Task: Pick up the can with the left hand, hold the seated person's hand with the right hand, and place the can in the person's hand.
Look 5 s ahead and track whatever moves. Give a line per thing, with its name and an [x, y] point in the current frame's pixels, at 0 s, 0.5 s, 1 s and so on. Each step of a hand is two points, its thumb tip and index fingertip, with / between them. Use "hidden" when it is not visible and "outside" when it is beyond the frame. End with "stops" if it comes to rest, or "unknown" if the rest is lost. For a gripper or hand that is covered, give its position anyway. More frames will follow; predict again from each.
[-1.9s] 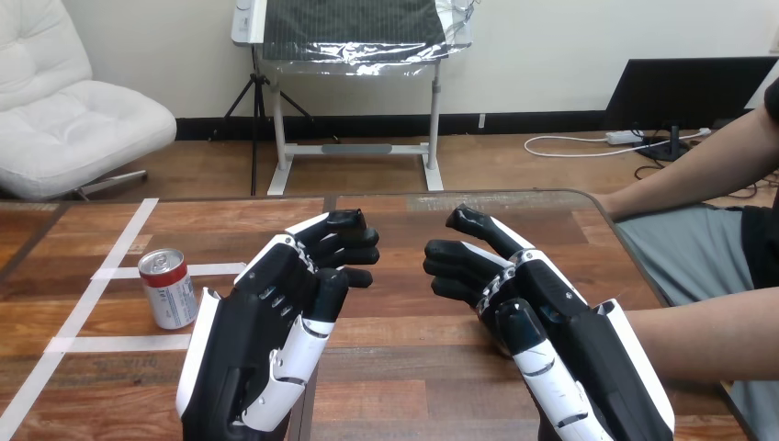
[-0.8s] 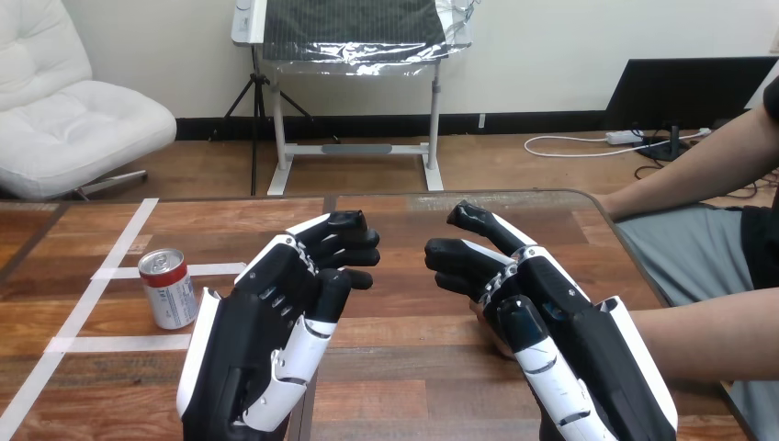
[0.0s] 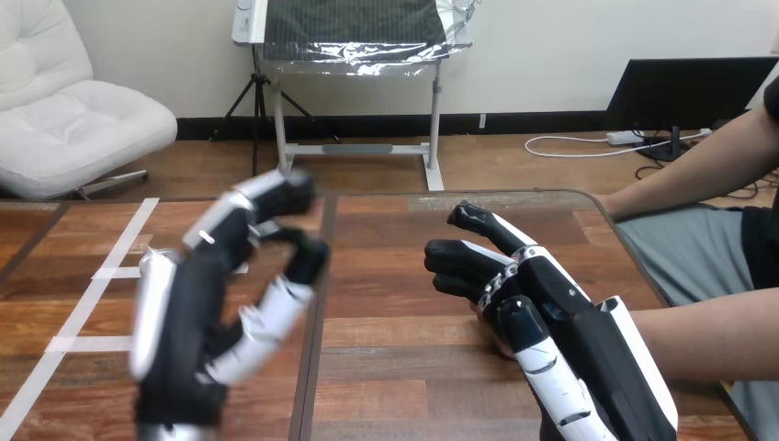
left robot hand: [319, 242]/[307, 179] [281, 191]/[267, 123] [262, 167]/[225, 83] [257, 157]/[204, 68] [254, 153]/[190, 64] [254, 158]/[188, 74] [253, 162]/[185, 84] [257, 182]/[180, 113] [252, 200]/[169, 132] [245, 220]/[158, 158] [232, 242]/[146, 180]

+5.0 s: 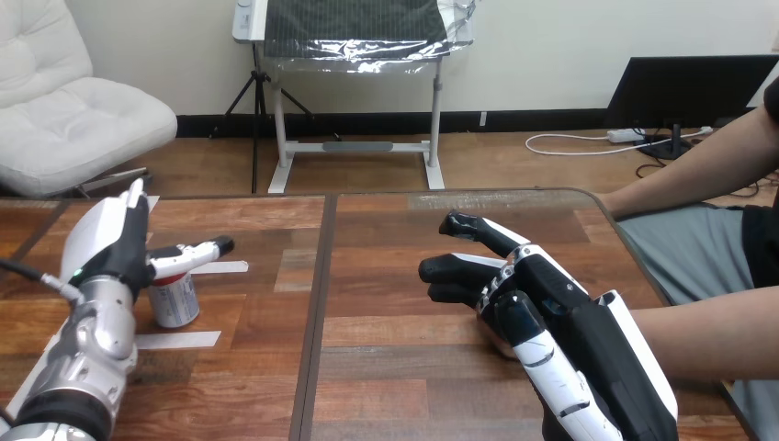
left robot hand: [232, 242]/[146, 180] [227, 244]/[141, 183] [223, 245]/[135, 185] [223, 247]/[139, 190] [224, 252]/[144, 200] [230, 259]/[160, 217] [239, 266]/[176, 225] [241, 272]/[181, 231] [239, 277]/[179, 231] [237, 280]/[176, 232] [234, 283]/[172, 232]

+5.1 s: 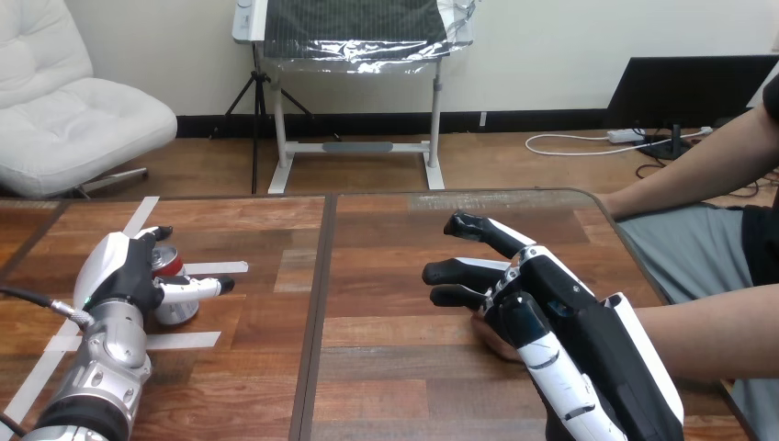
silver and red can: [168, 286] [168, 286] [179, 289] [185, 291] stops
left robot hand: [234, 284]/[172, 231] [231, 284]/[169, 229] [227, 274]/[176, 230] [226, 270]/[180, 229] [227, 268]/[183, 227] [231, 275]/[184, 231] [237, 287]/[184, 239] [243, 298]/[184, 247] [241, 301]/[183, 250] stops

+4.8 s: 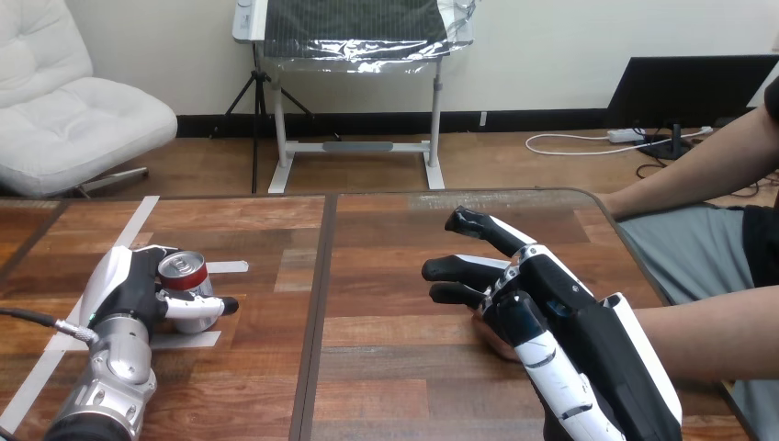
silver and red can: [187, 292] [190, 295] [192, 297] [195, 300] [196, 301] [202, 300] [215, 295] [237, 284] [253, 283] [263, 295] [272, 308]
left robot hand: [237, 305]/[181, 253] [236, 302]/[183, 256] [234, 300]/[185, 258] [232, 297]/[186, 261] [234, 298]/[187, 262] [239, 299]/[194, 261] [251, 296]/[209, 256] [272, 288]/[234, 245] [288, 289]/[252, 243] [297, 302]/[262, 253] [306, 314]/[272, 262]
right robot hand: [511, 296]/[447, 222] [511, 296]/[446, 222] [510, 296]/[445, 223] [510, 296]/[444, 223] [508, 297]/[443, 223] [503, 298]/[445, 221] [500, 291]/[458, 203] [503, 272]/[485, 173] [511, 265]/[502, 167] [513, 277]/[514, 170] [514, 289]/[525, 172]

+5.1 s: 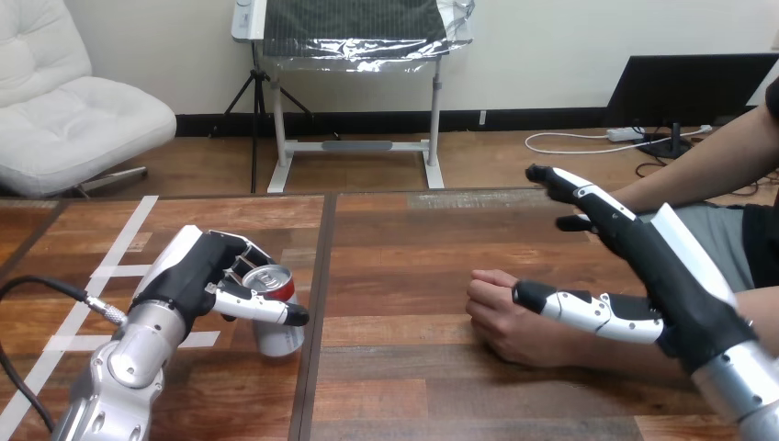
silver and red can: [274, 311] [283, 286] [293, 261] [295, 223] [295, 205] stops
left robot hand: [308, 317]/[274, 264] [318, 293]/[284, 237] [328, 270]/[294, 210] [332, 238]/[298, 171] [332, 222]/[299, 149] stops
right robot hand: [515, 291]/[527, 173] [534, 292]/[541, 170] [553, 293]/[556, 167] [565, 285]/[561, 162] [570, 300]/[559, 182] [577, 346]/[557, 238] [582, 372]/[556, 267] [592, 388]/[557, 277] [597, 394]/[562, 281] [606, 401]/[564, 287] [610, 407]/[568, 300]

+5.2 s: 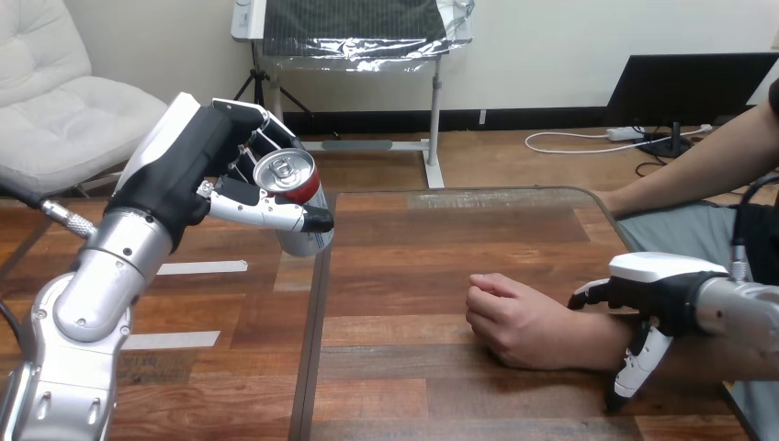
right robot hand: [611, 409]/[570, 305] [606, 409]/[572, 308] [601, 408]/[568, 307] [595, 406]/[563, 305] [588, 403]/[559, 302] [582, 401]/[554, 300] [576, 395]/[553, 301] [575, 394]/[555, 301] [576, 392]/[557, 301] stops
person's hand: [471, 278]/[471, 294] [469, 278]/[470, 295] [465, 281]/[468, 298] [461, 283]/[466, 301] [458, 286]/[464, 304] [455, 289]/[463, 307] [454, 292]/[461, 309] [456, 291]/[463, 308] [458, 289]/[463, 306] stops

